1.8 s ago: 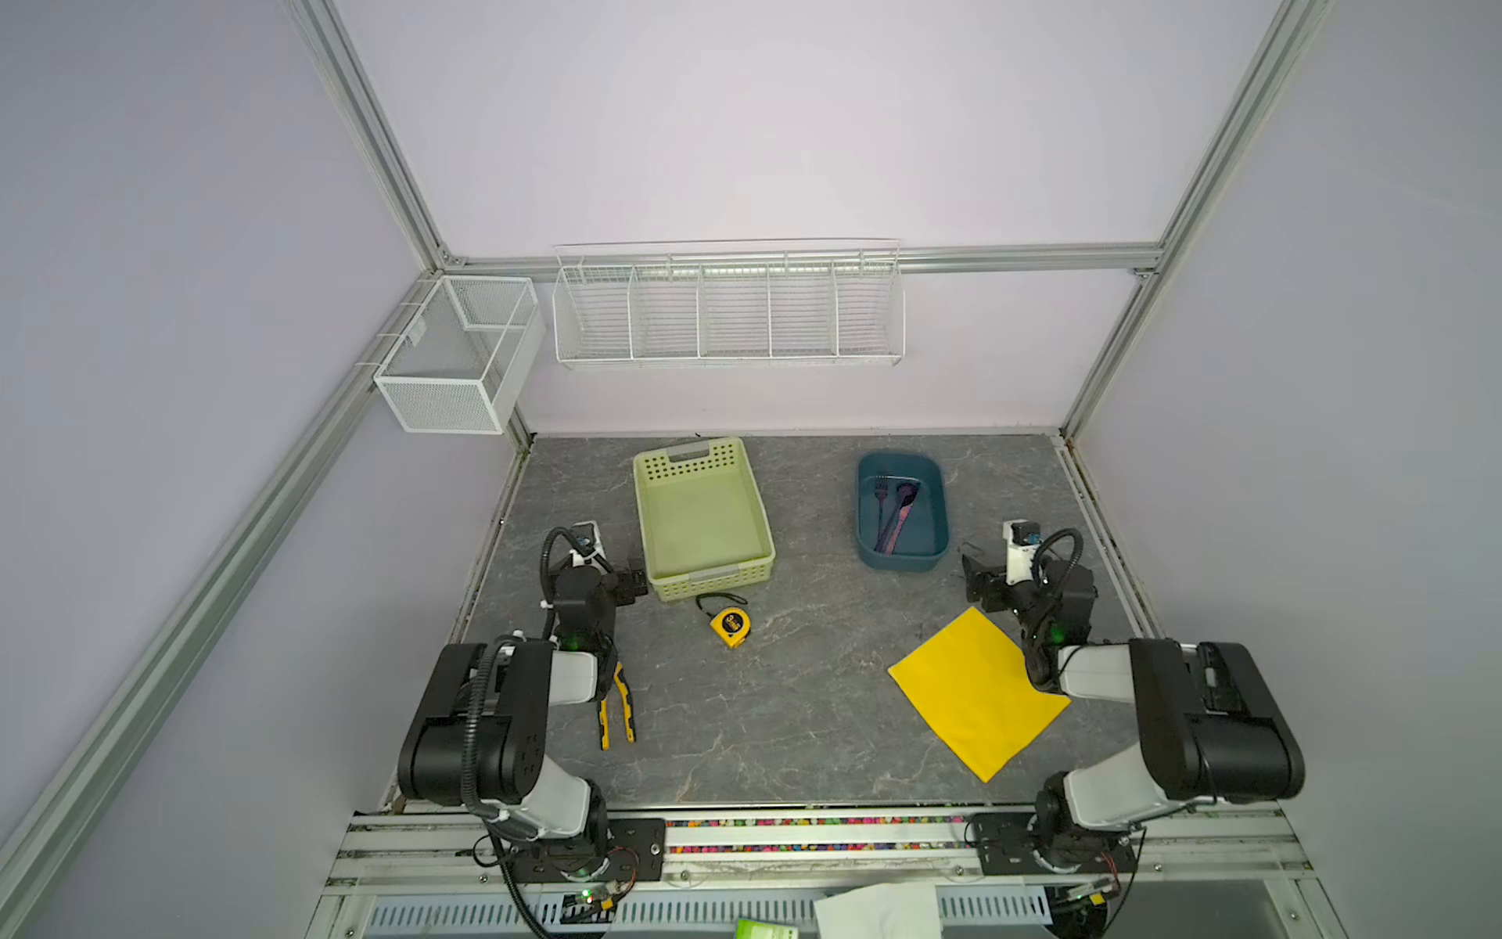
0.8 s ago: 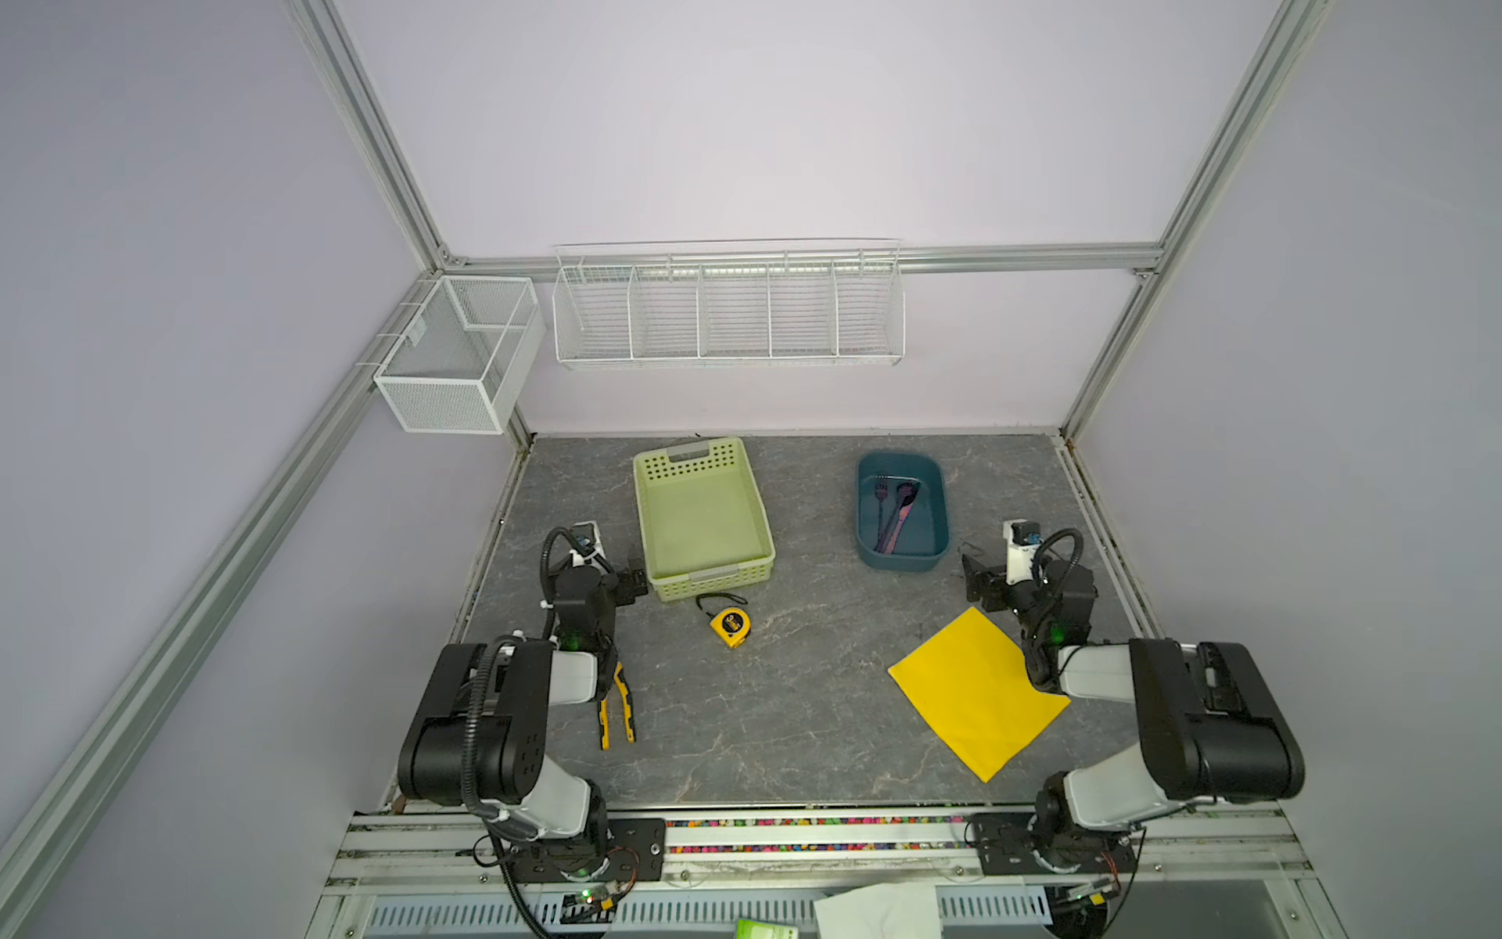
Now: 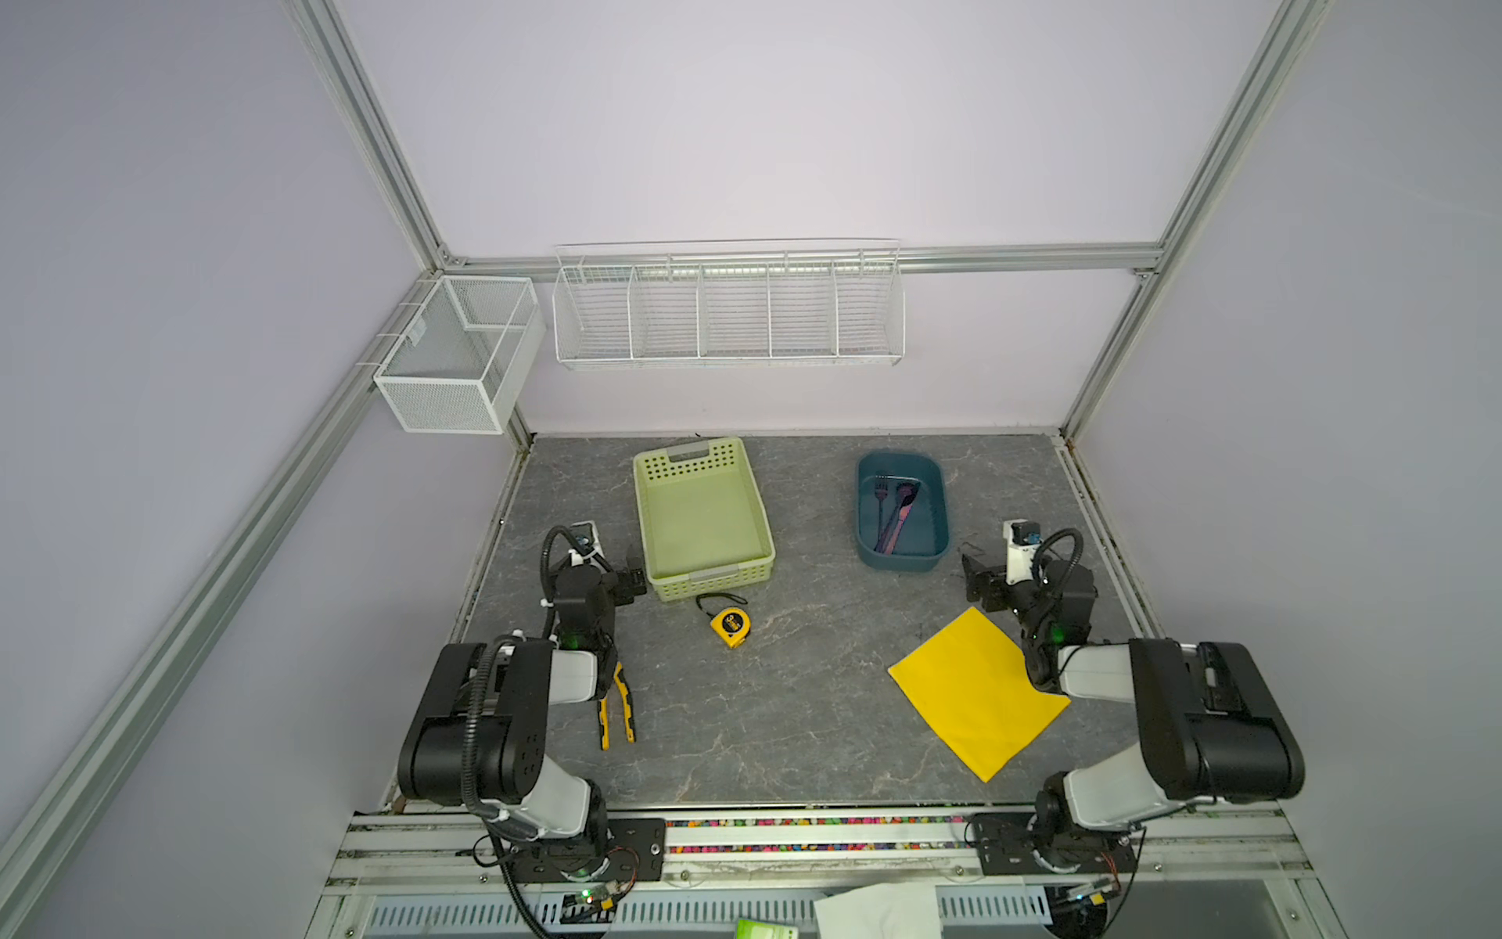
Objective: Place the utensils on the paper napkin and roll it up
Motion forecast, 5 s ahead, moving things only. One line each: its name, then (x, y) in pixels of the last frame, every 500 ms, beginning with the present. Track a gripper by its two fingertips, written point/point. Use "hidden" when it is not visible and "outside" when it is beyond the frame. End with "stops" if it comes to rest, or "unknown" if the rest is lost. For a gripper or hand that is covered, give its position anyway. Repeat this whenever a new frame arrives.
yellow paper napkin: (979, 690) (979, 690) (979, 690) (979, 690) (979, 690) (979, 690) (979, 690) (979, 690) (979, 690) (962, 685) (904, 668)
left gripper: (648, 587)/(645, 575) (645, 582)/(643, 570) (636, 554)/(630, 532) (641, 541)/(634, 517) (655, 538)/(650, 513) (663, 541)/(658, 514) (678, 549)/(676, 519) stops
right gripper: (969, 592)/(962, 559) (969, 592)/(962, 559) (973, 577)/(964, 542) (961, 567)/(954, 533) (947, 561)/(942, 529) (941, 550)/(936, 519) (920, 545)/(915, 514) (903, 614)/(908, 583) (887, 674)/(899, 643) (864, 674)/(878, 643) (807, 662)/(821, 631)

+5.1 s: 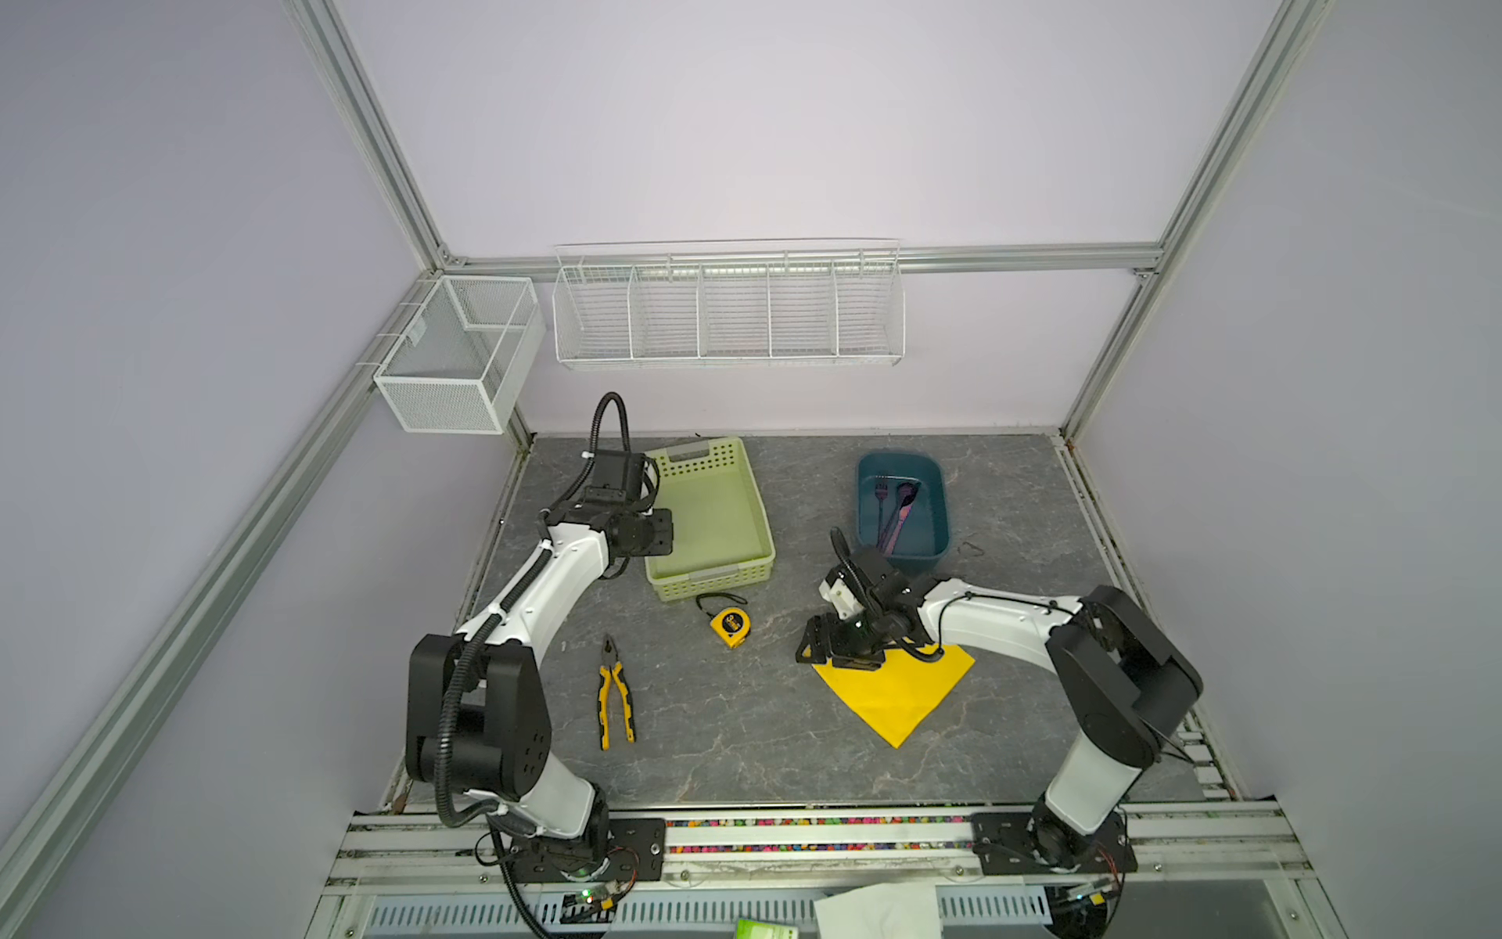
yellow paper napkin: (892, 664) (871, 657) (866, 657) (854, 655) stops
right gripper: (796, 660)/(810, 629) (774, 653)/(786, 622) (770, 655)/(781, 624) (760, 650)/(772, 622) (804, 602)/(810, 577) (848, 555)/(848, 532) (888, 514)/(883, 494) (915, 502)/(908, 484) stops

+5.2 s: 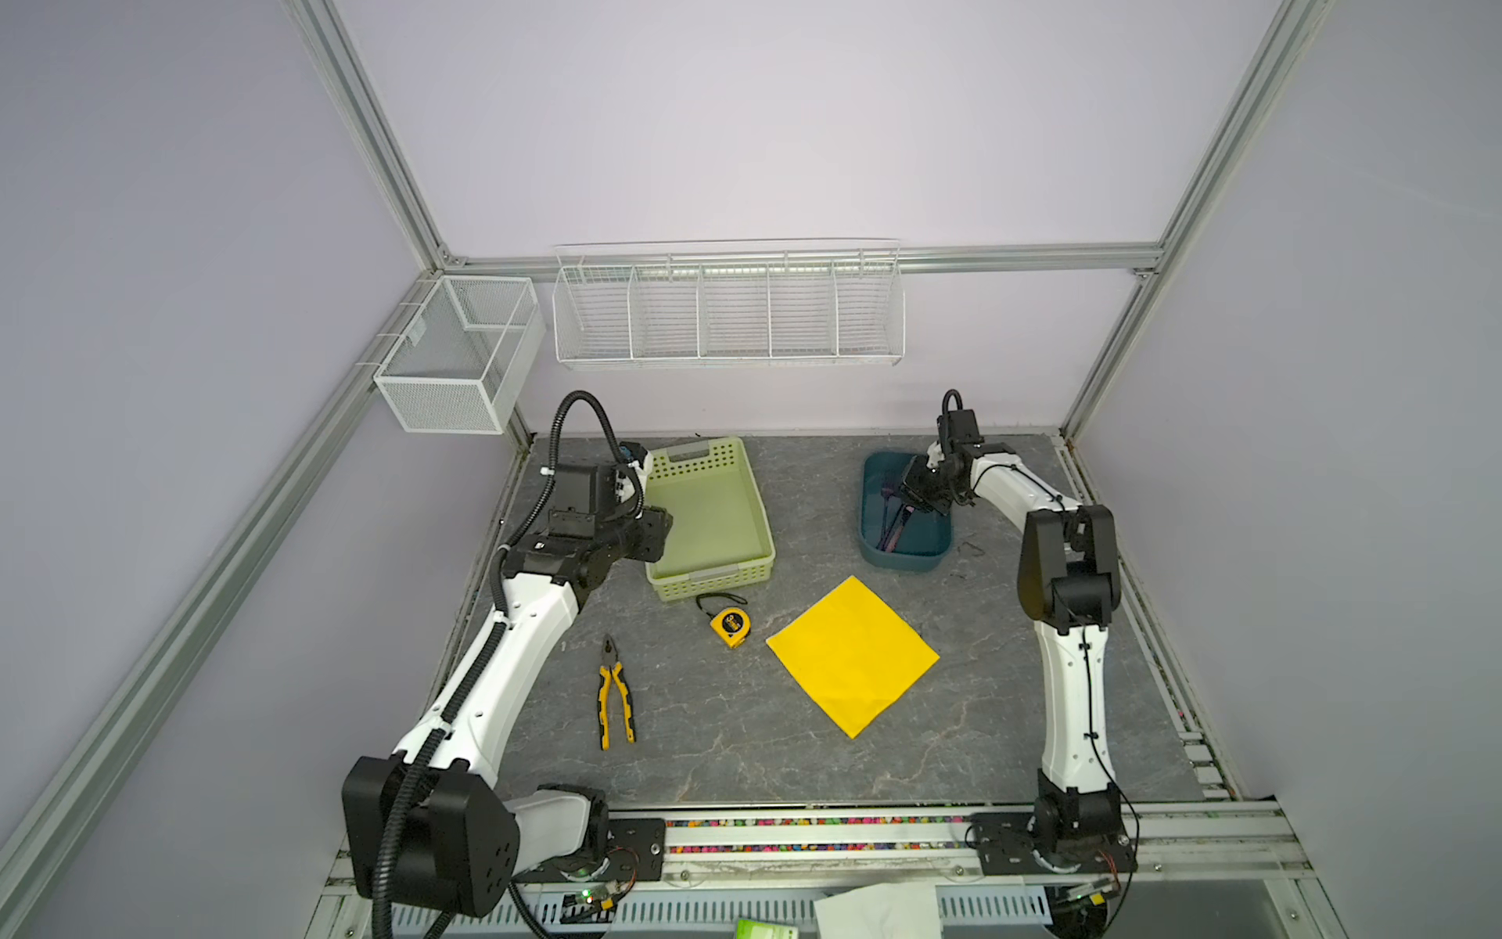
purple spoon: (899, 512) (900, 512) (901, 512) (901, 512) (901, 511) (902, 504) (920, 477) (915, 479) (902, 489) (893, 492) (889, 490)
left gripper: (664, 552)/(671, 516) (664, 552)/(671, 516) (664, 552)/(671, 516) (664, 552)/(671, 516) (664, 552)/(671, 516) (669, 547)/(678, 511) (695, 526)/(711, 486) (800, 507)/(824, 477) (841, 539)/(861, 508) (857, 556)/(876, 524) (852, 553)/(872, 521)
right gripper: (911, 505)/(899, 491) (911, 505)/(899, 491) (911, 505)/(899, 491) (910, 504)/(899, 492) (908, 502)/(901, 495) (913, 494)/(906, 489) (934, 462)/(927, 455) (927, 465)/(920, 458) (914, 473)/(908, 466) (904, 475)/(900, 468) (901, 471)/(897, 464)

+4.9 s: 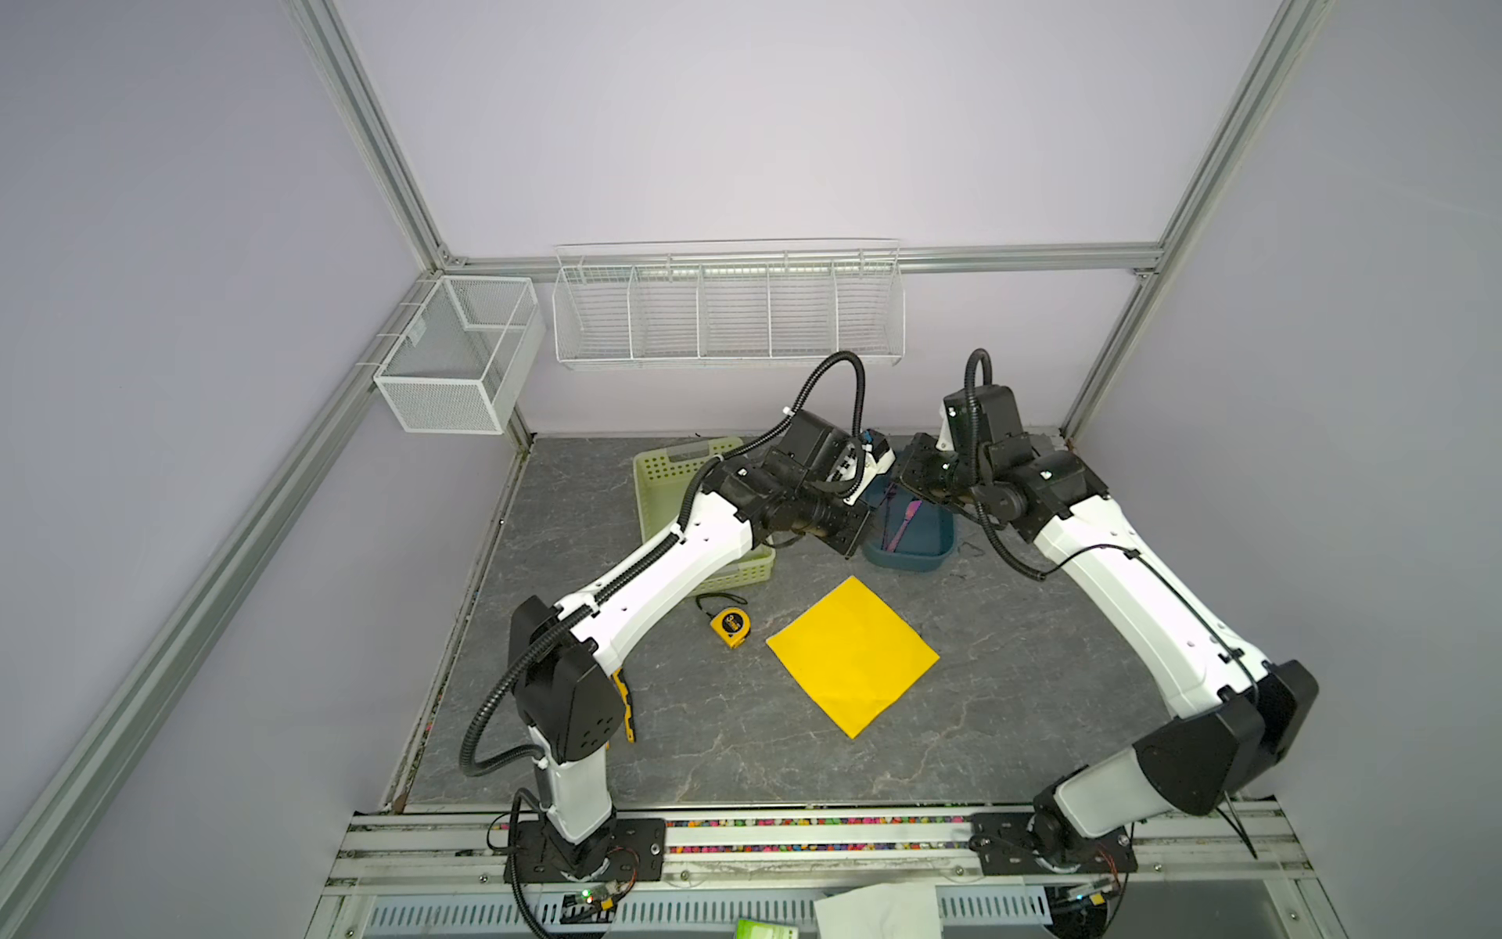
purple spoon: (889, 491) (887, 488) (889, 458) (888, 432) (887, 420) (887, 422) (889, 435) (884, 496) (865, 585) (842, 620) (836, 626)
left gripper: (852, 554)/(873, 521) (852, 552)/(871, 521) (847, 538)/(866, 502) (858, 510)/(869, 491) (865, 498)/(872, 486) (864, 499)/(873, 486) (848, 509)/(863, 474) (772, 500)/(794, 461) (705, 517)/(727, 481) (695, 541)/(714, 506) (690, 542)/(709, 505)
right gripper: (901, 472)/(897, 465) (901, 469)/(897, 462) (906, 439)/(899, 430) (895, 433)/(889, 423) (888, 437)/(881, 421) (887, 441)/(878, 424) (887, 444)/(879, 432) (887, 493)/(880, 483) (870, 572)/(861, 567) (846, 608)/(837, 606) (841, 615)/(831, 612)

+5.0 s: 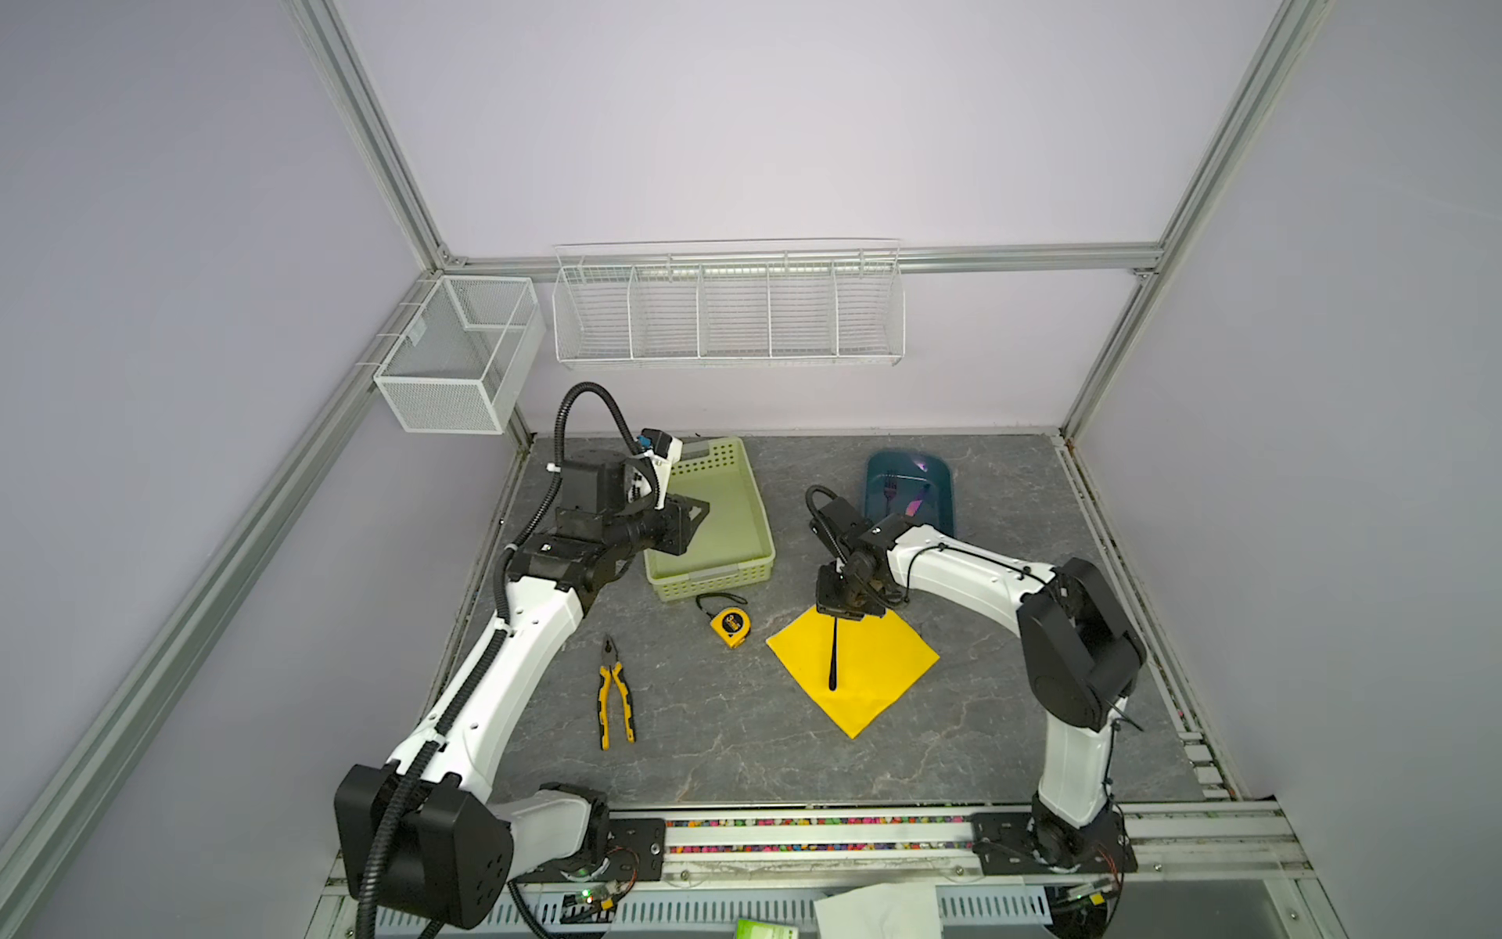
right gripper: (840, 615)/(831, 613) (840, 620)/(831, 617) (840, 620)/(831, 618) (840, 622)/(831, 620) (842, 624)/(833, 622) (842, 624)/(831, 622) (844, 623)/(827, 620) (845, 622)/(822, 618) (848, 597)/(825, 591) (851, 565)/(830, 559) (859, 537)/(838, 530)

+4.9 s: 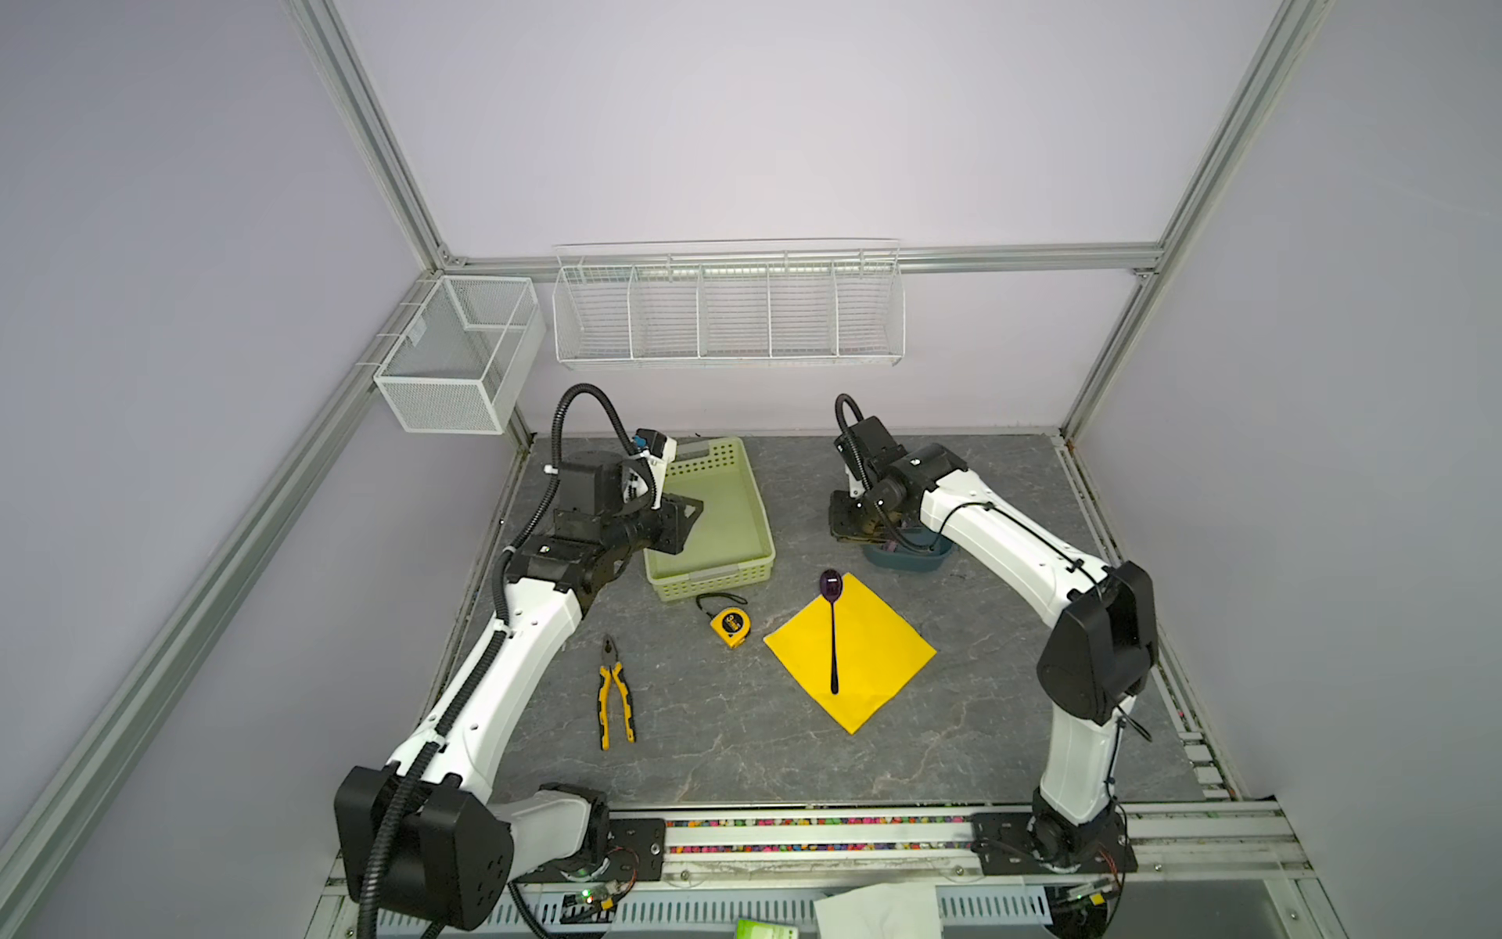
purple fork: hidden hidden (887, 509) (887, 509) (887, 509) (888, 510) (890, 512) (892, 512) (892, 511) (896, 505) (904, 484)
right gripper: (854, 540)/(833, 533) (879, 526)/(858, 519) (904, 513)/(883, 506) (905, 509)/(884, 502) (901, 509)/(880, 502) (898, 509)/(881, 503) (897, 509)/(885, 505) (897, 509)/(887, 507) (897, 508)/(888, 506) (900, 500)/(891, 497) (908, 474)/(899, 472)

